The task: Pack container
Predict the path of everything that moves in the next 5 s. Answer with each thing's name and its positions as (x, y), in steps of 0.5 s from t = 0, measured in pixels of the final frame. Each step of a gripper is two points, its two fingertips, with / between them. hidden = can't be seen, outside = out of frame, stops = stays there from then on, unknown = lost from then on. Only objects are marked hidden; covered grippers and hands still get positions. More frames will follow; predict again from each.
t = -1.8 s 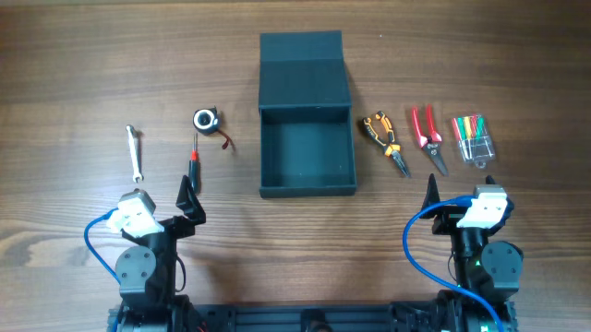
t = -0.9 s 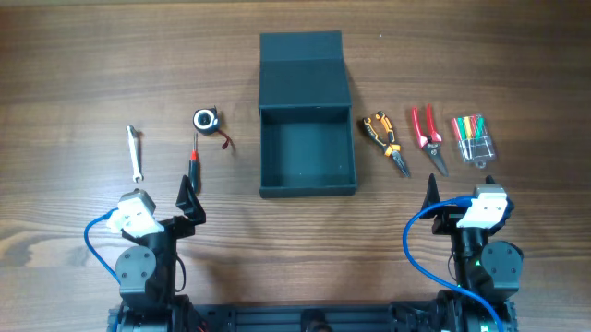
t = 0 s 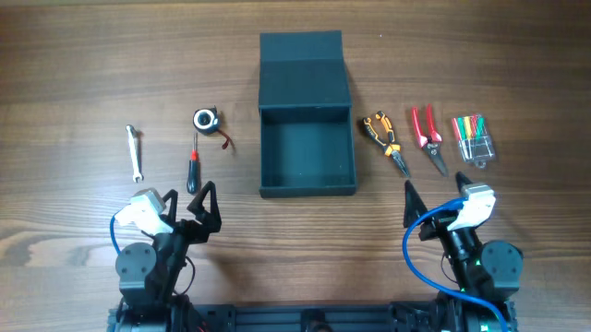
clear case of coloured screwdrivers: (474, 140) (474, 140) (474, 140) (474, 140) (474, 140) (474, 140) (451, 136) (396, 126) (340, 116) (305, 135) (294, 136)
robot's left gripper: (175, 190)/(211, 184) (132, 150)/(176, 127) (121, 109)/(165, 84) stops
robot's right gripper: (410, 183)/(456, 175) (412, 130)/(459, 122) (454, 100)/(497, 111) (461, 135)/(504, 136) (461, 132)/(502, 130) (455, 137)/(490, 138) (457, 138)/(487, 142) (459, 136)/(487, 142) (378, 93)/(408, 75) (298, 153)/(302, 121) (284, 145)/(286, 115)

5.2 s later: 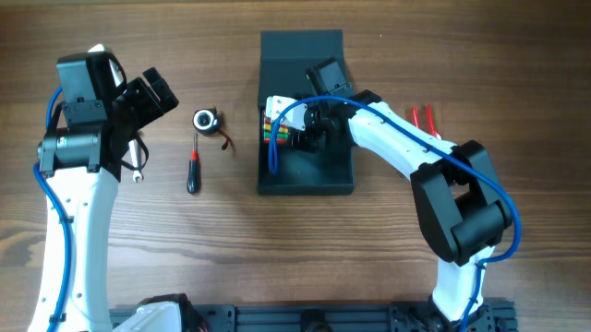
clear case of coloured screwdrivers: (291, 132) (293, 125) (293, 118) (297, 130) (297, 137) stops
red-handled snips: (429, 139) (429, 139) (429, 139) (429, 139) (429, 139) (429, 139) (429, 139) (429, 139) (429, 139) (432, 140) (430, 110)
robot's right gripper: (285, 144)/(288, 115) (284, 125)/(294, 93) (290, 137)/(300, 108) (290, 138)/(297, 110) (293, 148)/(297, 118) (287, 152)/(297, 113) (367, 70)/(412, 50) (424, 120)/(457, 118) (426, 121)/(447, 119) (432, 127)/(435, 127) (434, 106)/(436, 106)

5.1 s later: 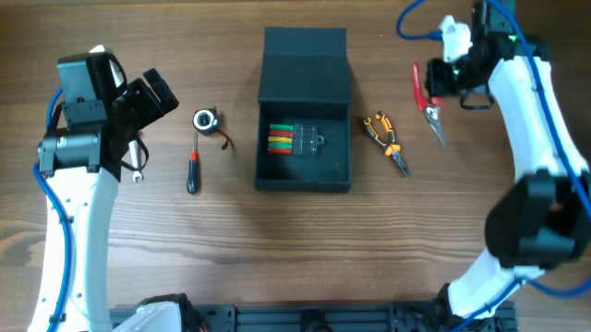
red-handled snips: (429, 102) (328, 124) (307, 150) (298, 166) (298, 170) (298, 174) stops
orange and black pliers: (386, 143) (386, 143) hidden (386, 143) (386, 143) (386, 143) (386, 143) (386, 143) (386, 143) (389, 122) (369, 107)
robot's right gripper: (429, 87)/(431, 87) (298, 109)/(298, 107) (287, 156)/(287, 154) (282, 162)/(282, 161) (283, 177)/(288, 154) (294, 92)/(313, 72) (396, 93)/(418, 91) (385, 125)/(404, 120) (381, 125)/(391, 122) (395, 128)/(398, 127) (339, 80)/(341, 77)

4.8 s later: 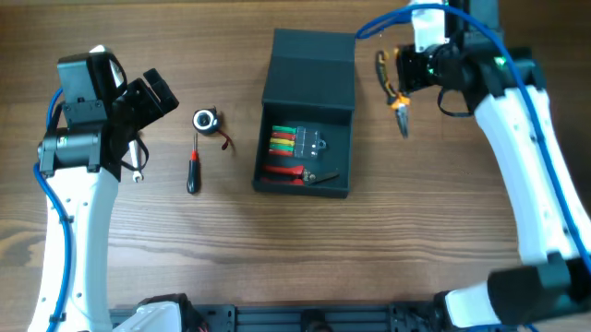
orange and black pliers: (394, 90) (332, 133) (303, 141) (298, 140) stops
robot's left gripper: (121, 110)/(165, 85) (121, 110)/(165, 85) (121, 110)/(165, 85) (121, 110)/(165, 85) (128, 110)/(170, 85) (166, 117)/(202, 94) (178, 105)/(216, 99) (187, 121)/(222, 120) (198, 118)/(227, 119) (197, 124)/(227, 124) (204, 123)/(218, 124)
robot's right gripper: (398, 62)/(402, 61) (294, 116)/(294, 112) (283, 122)/(284, 119) (285, 118)/(296, 92) (424, 47)/(466, 53) (476, 56)/(520, 77) (479, 57)/(524, 77) (478, 63)/(522, 83) (476, 67)/(521, 87) stops

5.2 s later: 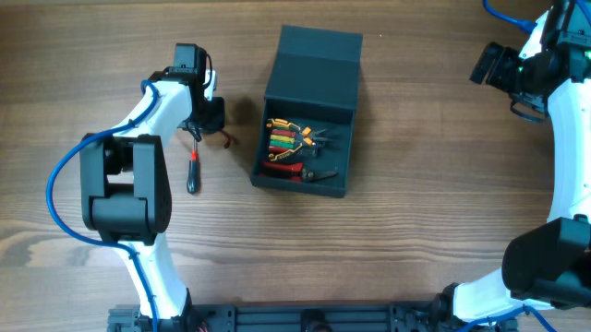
small round tape measure with strap: (209, 121) (202, 107) (297, 127) hidden hidden (327, 158) (327, 158) (327, 158) (327, 158) (327, 158) hidden
small silver wrench: (135, 153) hidden (135, 153) (135, 153) (135, 153) (135, 153) (135, 153) (135, 153) (139, 153) (152, 140) (209, 145)
robot's left gripper: (204, 123)/(218, 124) (196, 107)/(212, 108) (301, 107)/(313, 122) (326, 149)/(327, 165) (321, 100)/(341, 143) (190, 118)/(237, 128) (121, 139)/(162, 123) (122, 147)/(155, 132) (137, 137)/(141, 136) (142, 146)/(145, 146) (268, 100)/(269, 102)

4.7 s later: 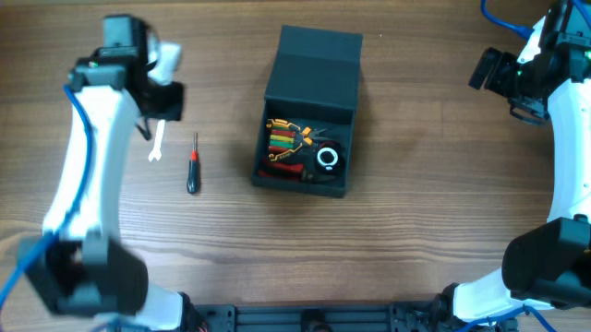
dark green box with hinged lid: (308, 112) (308, 112) (308, 112) (310, 118) (311, 124) (311, 124) (311, 124) (311, 124) (311, 124) (311, 124) (313, 119)
red-handled snips: (296, 173) (296, 173) (296, 173) (296, 181) (295, 186) (295, 186) (295, 186) (295, 186) (295, 186) (295, 186) (295, 181)
small round tape measure with strap: (327, 158) hidden hidden hidden (327, 172) stops
small silver wrench: (161, 130) (242, 154) (312, 175) (310, 185) (308, 193) (308, 193) (308, 193) (308, 193) (308, 193) (308, 193) (308, 188)
red and black screwdriver: (194, 165) (194, 165) (194, 165) (194, 165) (194, 165) (194, 165) (194, 165) (192, 158) (271, 123) (303, 122) (309, 126)
robot's left gripper: (165, 109)/(168, 109) (304, 127)/(303, 130) (319, 164)/(319, 167) (327, 153)/(324, 195) (251, 58)/(289, 98) (169, 145)/(205, 138) (188, 170)/(210, 167) (197, 174)/(199, 174) (260, 95)/(261, 96) (305, 120)/(304, 121) (311, 116)/(305, 136)

